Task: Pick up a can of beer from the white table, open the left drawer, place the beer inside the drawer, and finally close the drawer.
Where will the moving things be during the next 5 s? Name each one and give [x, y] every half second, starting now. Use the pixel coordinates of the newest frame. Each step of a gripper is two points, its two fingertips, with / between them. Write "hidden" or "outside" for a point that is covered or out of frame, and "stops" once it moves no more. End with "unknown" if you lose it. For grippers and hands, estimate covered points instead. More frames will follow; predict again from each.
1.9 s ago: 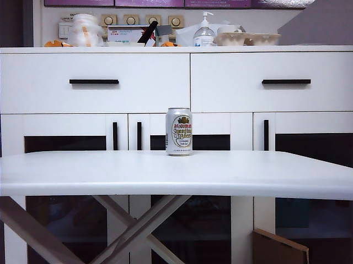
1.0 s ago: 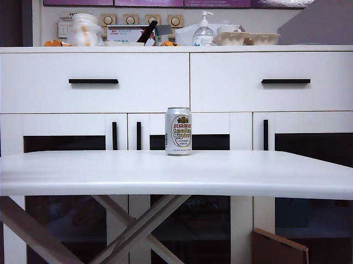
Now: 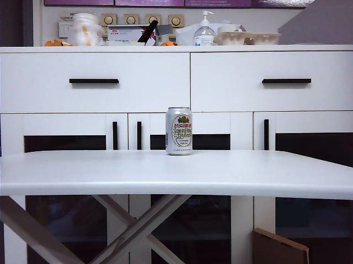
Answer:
silver beer can: [179, 131] [179, 131] [179, 131] [179, 131] [180, 131] [181, 131] [190, 84] [211, 29] hidden hidden hidden
left black gripper: outside outside outside outside outside outside outside outside outside [77, 8]/[77, 12] [90, 33]/[91, 51]
right black gripper: outside outside [169, 56]/[199, 64] [165, 91]/[197, 97] [165, 119]/[197, 123] [168, 130]/[194, 132] [175, 86]/[203, 89] outside outside outside outside

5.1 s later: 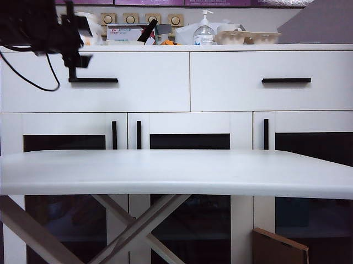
white drawer with black handle: [95, 83] [95, 83] [95, 83] [95, 83] [95, 83] [95, 82] [94, 81] [94, 80] [95, 77] [96, 72] [97, 64]
left black gripper: [92, 36]/[93, 56] [95, 55]/[96, 81] [92, 58]/[92, 85] [94, 63]/[93, 90] [96, 75]/[96, 85] [96, 78]/[96, 82] [94, 76]/[93, 82] [93, 76]/[93, 82] [87, 72]/[86, 79] [76, 67]/[75, 73] [58, 58]/[57, 65]

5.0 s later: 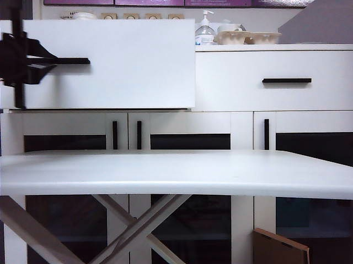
white drawer with black handle: [97, 64] [98, 58] [98, 56] stops
left black gripper: [58, 58]/[57, 65] [43, 50]/[43, 58] [40, 23]/[43, 44] [64, 10]/[64, 13] outside outside outside outside outside outside outside

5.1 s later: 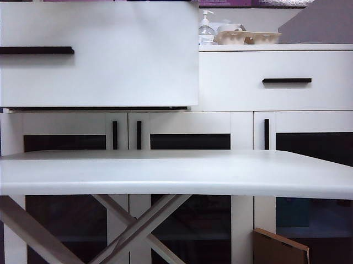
white drawer with black handle: [98, 54] [98, 54] [98, 54] [98, 54] [98, 54] [98, 56] [97, 59] [97, 62] [96, 64] [96, 68] [96, 71]
left black gripper: outside outside outside outside [56, 13]/[59, 12] [70, 30]/[73, 29] [73, 35]/[76, 34] [78, 42]/[81, 41] [81, 49]/[85, 48] [81, 50]/[84, 48] [84, 55]/[88, 53]

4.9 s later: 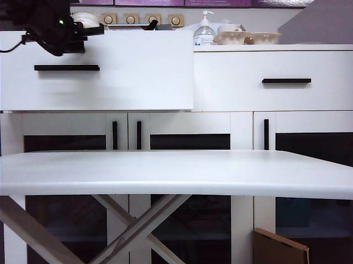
white drawer with black handle: [96, 70] [96, 74] [95, 77] [94, 79] [94, 80] stops
left black gripper: [82, 53]/[85, 52] [91, 58]/[94, 57] [101, 62]/[104, 60] [107, 68]/[111, 66] [112, 72]/[115, 71] [106, 73]/[110, 71] [97, 38]/[101, 36] outside outside outside outside

